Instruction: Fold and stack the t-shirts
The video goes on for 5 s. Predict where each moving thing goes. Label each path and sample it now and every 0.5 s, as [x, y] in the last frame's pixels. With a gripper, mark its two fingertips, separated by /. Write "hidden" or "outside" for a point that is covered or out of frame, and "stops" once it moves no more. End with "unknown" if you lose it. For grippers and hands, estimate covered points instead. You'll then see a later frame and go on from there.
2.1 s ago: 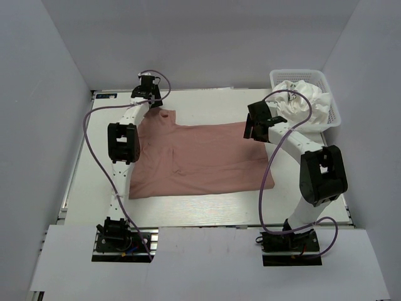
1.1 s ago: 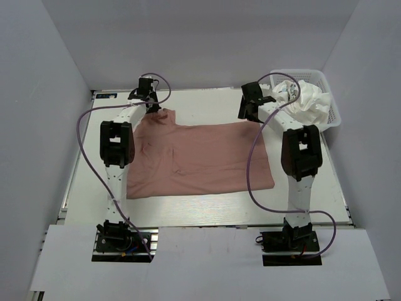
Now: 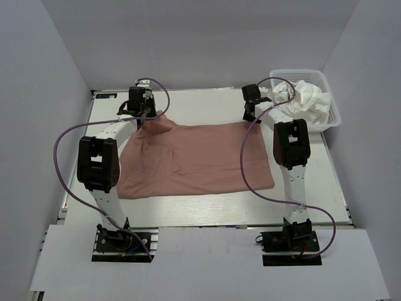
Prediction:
pink t-shirt with pixel print: [194, 160] [194, 161] [194, 161] [195, 168] stops
robot's left gripper: [156, 113]/[156, 113] [154, 115]/[154, 115] [155, 118]/[155, 118] [143, 143]/[143, 143] [131, 177]/[145, 166] [131, 159]/[146, 146] [136, 159]/[148, 145] [138, 156]/[149, 142] stops
robot's right gripper: [251, 120]/[257, 122] [250, 123]/[260, 126] [253, 128]/[253, 128] [260, 137]/[260, 137] [259, 149]/[273, 153] [238, 141]/[257, 142] [169, 155]/[186, 146] [154, 159]/[171, 152] [158, 153]/[166, 149] [183, 164]/[186, 162] [164, 171]/[182, 162]

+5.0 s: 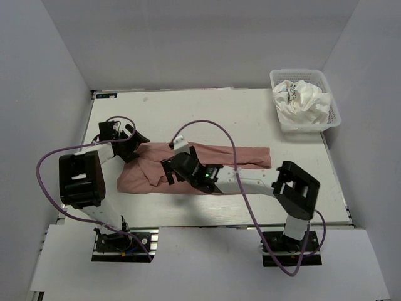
pink t-shirt with pixel print: [195, 169] [194, 169] [191, 170] [191, 170] [191, 170] [191, 170] [192, 169] [192, 168] [191, 167] [192, 158] [195, 148]
robot's left gripper: [138, 156]/[148, 142] [136, 156]/[146, 143] [130, 158]/[142, 144] [137, 151]/[149, 139] [147, 174]/[160, 163] [148, 174]/[160, 162] [148, 173]/[161, 161] [148, 172]/[161, 160] [145, 172]/[158, 159] [150, 149]/[161, 137] [183, 104]/[192, 95]
robot's right gripper: [168, 172]/[185, 163] [147, 185]/[160, 173] [170, 182]/[184, 170] [244, 152]/[262, 159] [250, 151]/[262, 164] [256, 159]/[259, 164] [261, 143]/[261, 143] [259, 153]/[261, 155] [261, 142]/[276, 149] [238, 155]/[253, 158] [202, 211]/[215, 203]

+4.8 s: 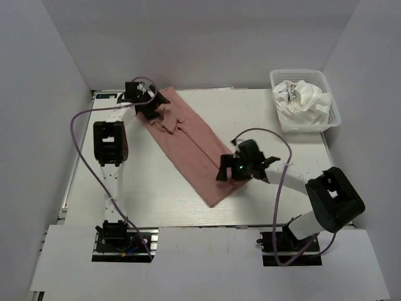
pink t-shirt with pixel print: [193, 147] [199, 150] [204, 152] [204, 152] [204, 152] [204, 152] [205, 145] [205, 133] [205, 129] stops
robot's left gripper: [160, 115]/[170, 104] [202, 106]/[211, 98] [197, 91]/[208, 83] [172, 156]/[186, 152] [172, 211]/[186, 204] [183, 209]/[184, 209] [191, 188]/[191, 187] [193, 145]/[193, 145] [189, 134]/[190, 134] [178, 128]/[195, 122] [172, 158]/[189, 154]
robot's right gripper: [218, 179]/[233, 177] [201, 225]/[213, 213] [203, 210]/[218, 199] [215, 210]/[232, 204] [221, 217]/[238, 214] [226, 213]/[229, 213] [224, 195]/[224, 195] [225, 150]/[225, 150] [223, 133]/[223, 133] [211, 129]/[228, 129] [216, 156]/[233, 157]

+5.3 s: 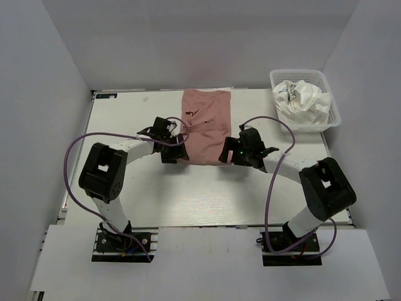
pink t-shirt with pixel print: [205, 128] [205, 129] [207, 134] [205, 142] [205, 139] [208, 135] [207, 134] [206, 134] [182, 127] [142, 115] [119, 110]
robot's left gripper: [177, 162]/[189, 159] [184, 161]/[186, 160] [182, 170]/[182, 170] [180, 154]/[180, 154] [186, 125]/[186, 125] [190, 114]/[190, 114] [173, 118]/[188, 112] [182, 132]/[191, 131] [169, 125]/[169, 125] [115, 110]/[115, 110] [98, 108]/[98, 108]
robot's right gripper: [219, 158]/[235, 161] [219, 160]/[227, 162] [226, 166]/[226, 166] [228, 162]/[228, 162] [233, 138]/[233, 138] [234, 123]/[234, 123] [223, 114]/[238, 119] [228, 127]/[244, 131] [236, 127]/[253, 130] [242, 128]/[260, 132] [243, 125]/[261, 129]

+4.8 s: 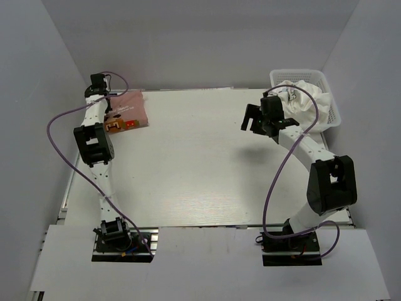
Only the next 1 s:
robot's left gripper: [101, 113]/[101, 113] [83, 105]/[101, 103] [88, 90]/[108, 84]

